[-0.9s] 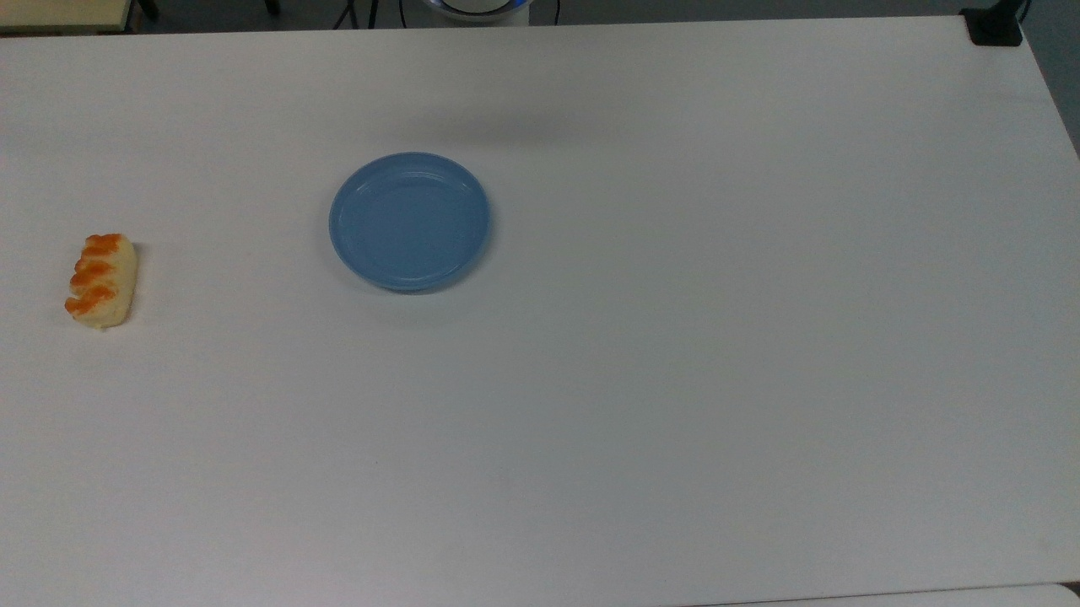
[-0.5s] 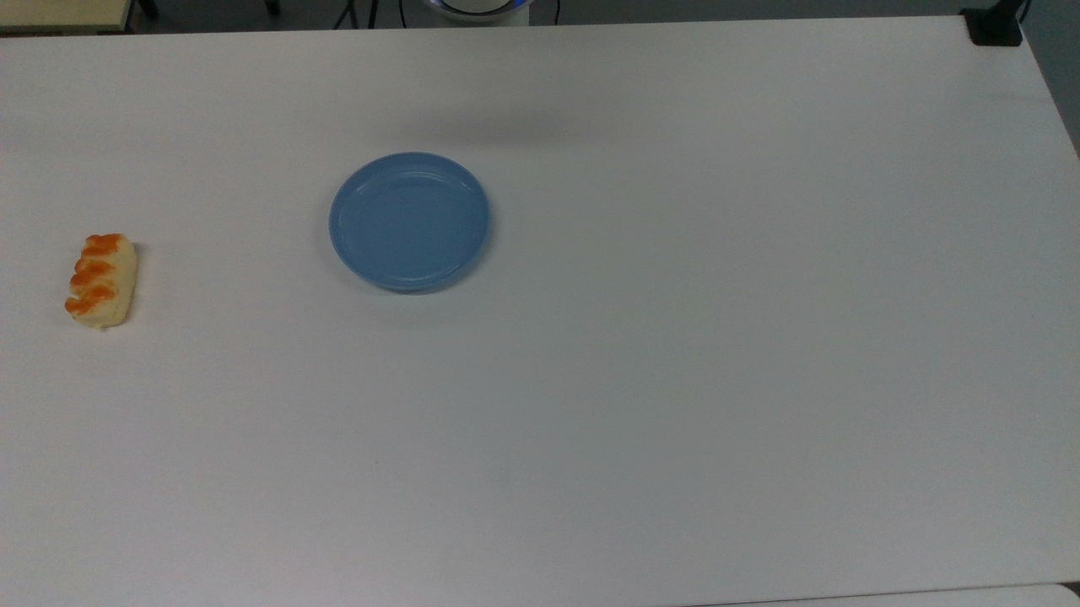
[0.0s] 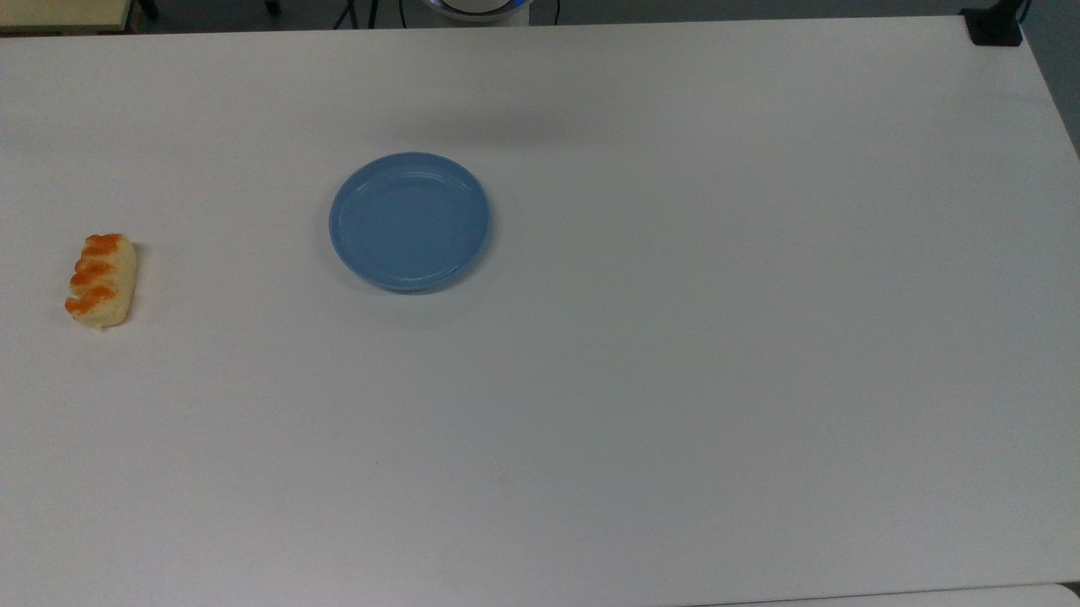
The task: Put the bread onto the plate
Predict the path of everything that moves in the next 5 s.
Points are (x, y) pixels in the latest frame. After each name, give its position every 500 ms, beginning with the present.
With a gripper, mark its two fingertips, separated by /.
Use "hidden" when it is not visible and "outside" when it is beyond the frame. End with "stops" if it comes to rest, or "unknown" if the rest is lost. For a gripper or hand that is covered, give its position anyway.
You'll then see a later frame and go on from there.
gripper: outside outside outside outside outside (144, 27)/(241, 37) (49, 116)/(137, 135) (74, 229)/(150, 248) (72, 274)/(144, 297) (74, 296)/(139, 318) (84, 301)/(100, 307)

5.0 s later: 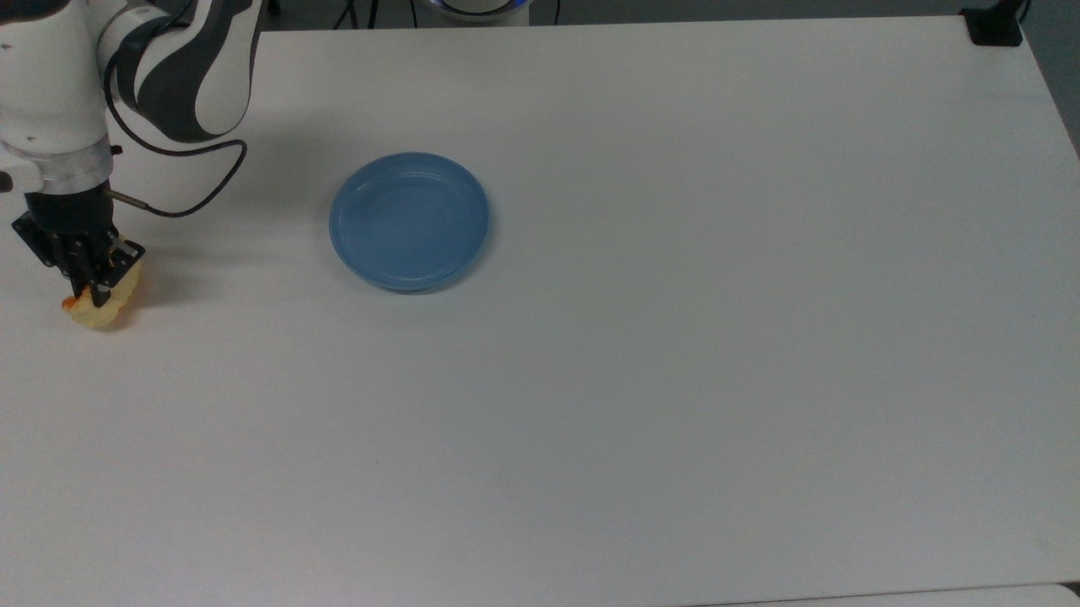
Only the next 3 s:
toy bread loaf: (105, 285) (204, 228) (384, 193) (419, 181) (406, 203) (403, 215) (403, 217)
gripper: (85, 299)/(101, 304) (178, 217)/(196, 219) (394, 196)/(412, 196) (408, 194)/(425, 196) (393, 218)/(409, 221) (376, 229)/(419, 238) (330, 217)/(405, 237)

